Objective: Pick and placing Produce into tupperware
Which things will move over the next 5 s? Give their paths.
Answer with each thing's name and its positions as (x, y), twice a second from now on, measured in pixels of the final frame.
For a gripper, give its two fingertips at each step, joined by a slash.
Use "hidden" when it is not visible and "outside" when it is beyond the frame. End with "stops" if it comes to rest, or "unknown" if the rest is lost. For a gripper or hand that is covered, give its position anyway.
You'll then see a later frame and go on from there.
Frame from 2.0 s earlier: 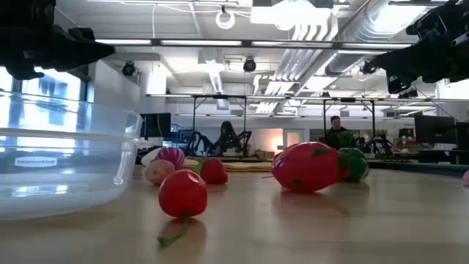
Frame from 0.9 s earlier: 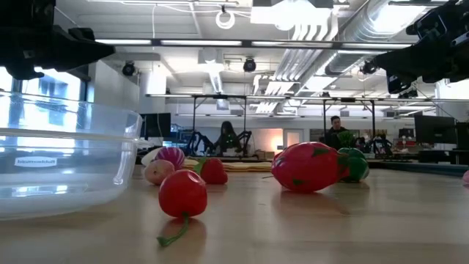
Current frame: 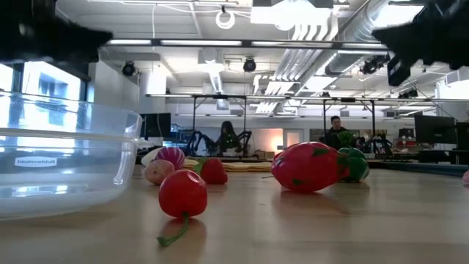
clear plastic tupperware container: (44, 155) (44, 155) (44, 155) (44, 155) (44, 155) (44, 155) (44, 155) (44, 155) (44, 155) (60, 154) (99, 155)
robot's left gripper: (112, 33)/(112, 33) outside outside outside outside outside (117, 1)/(117, 1) (91, 82)/(91, 82) (90, 135)/(89, 135) (118, 172)/(118, 172) (170, 171)/(170, 171)
robot's right gripper: (371, 27)/(371, 27) outside outside outside (365, 3)/(365, 5) (364, 26)/(365, 27) (361, 31)/(362, 32) (363, 33)/(364, 34) (364, 35)/(364, 36) stops

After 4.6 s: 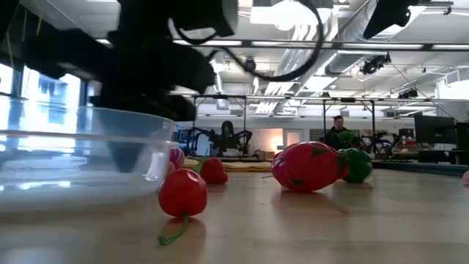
clear plastic tupperware container: (64, 154) (108, 155) (146, 156) (164, 156) (177, 157) stops
pinkish toy potato: (160, 172) (169, 171) (179, 170) (193, 169) (200, 169) stops
red toy strawberry: (213, 171) (222, 170) (234, 170) (253, 169) (268, 169) stops
robot's left gripper: (127, 173)/(127, 173) (181, 170)/(181, 170) (216, 163)/(216, 163) (244, 151)/(244, 151) (248, 147)/(248, 147) (194, 160)/(193, 160) (190, 155)/(190, 155) (195, 24)/(195, 24) (144, 4)/(144, 4) (136, 48)/(136, 48) (175, 76)/(175, 76)

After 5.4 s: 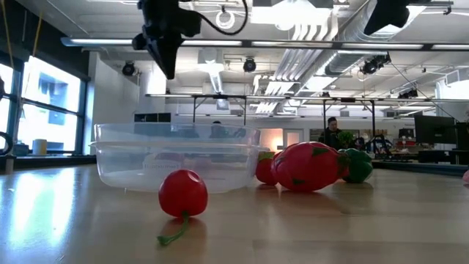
purple striped toy onion: (170, 159) (170, 159) (170, 159) (170, 159) (170, 159) (170, 159) (170, 159) (170, 159) (172, 159) (176, 159) (181, 159)
robot's left gripper: (171, 79)/(171, 79) (173, 104)/(173, 104) (162, 117)/(162, 117) (163, 117)/(163, 117) (177, 118)/(178, 118) (169, 122)/(190, 121) (160, 140)/(188, 142) (158, 144)/(187, 146) (158, 157)/(187, 160) (160, 163)/(188, 166) (168, 167)/(196, 169)

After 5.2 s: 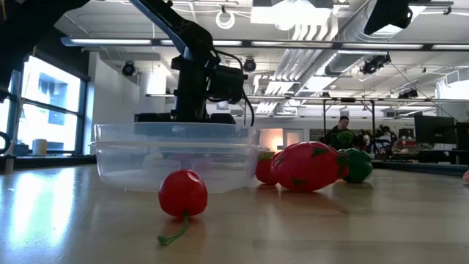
purple striped toy onion: (183, 159) (185, 158) (212, 113) (227, 56) (210, 66) (176, 133) (182, 143) (183, 145) (180, 145) (175, 144) (162, 151)
robot's left gripper: (169, 167)/(194, 169) (171, 167)/(195, 167) (200, 131)/(219, 127) (227, 57)/(235, 38) (222, 86)/(209, 75) (185, 146)/(159, 143) (193, 159)/(167, 158) (190, 161)/(164, 159) (185, 160)/(160, 158) (180, 159)/(154, 156) (175, 167)/(145, 164)

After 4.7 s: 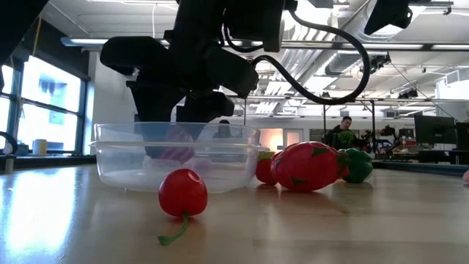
purple striped toy onion: (172, 144) (155, 155) stops
robot's left gripper: (179, 159)/(153, 156) (176, 167)/(141, 163) (198, 137)/(165, 123) (227, 73)/(220, 61) (216, 109)/(185, 104) (226, 134)/(200, 131) (201, 160)/(178, 155) (209, 160)/(186, 156) (217, 160)/(194, 157) (215, 162)/(191, 159) (213, 169)/(190, 166)

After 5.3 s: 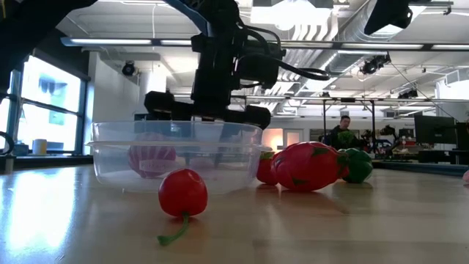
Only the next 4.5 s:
pinkish toy potato: (202, 169) (202, 169) (202, 169) (203, 169) (205, 169) (204, 169) (206, 168) (212, 164) (220, 145) (224, 126)
robot's left gripper: (213, 169)/(189, 166) (213, 169)/(189, 166) (213, 168)/(189, 166) (210, 168)/(194, 166) (211, 168)/(192, 166) (215, 175)/(189, 173) (217, 176)/(197, 175) (215, 176)/(198, 175) (230, 157)/(215, 157) (230, 102)/(218, 99)

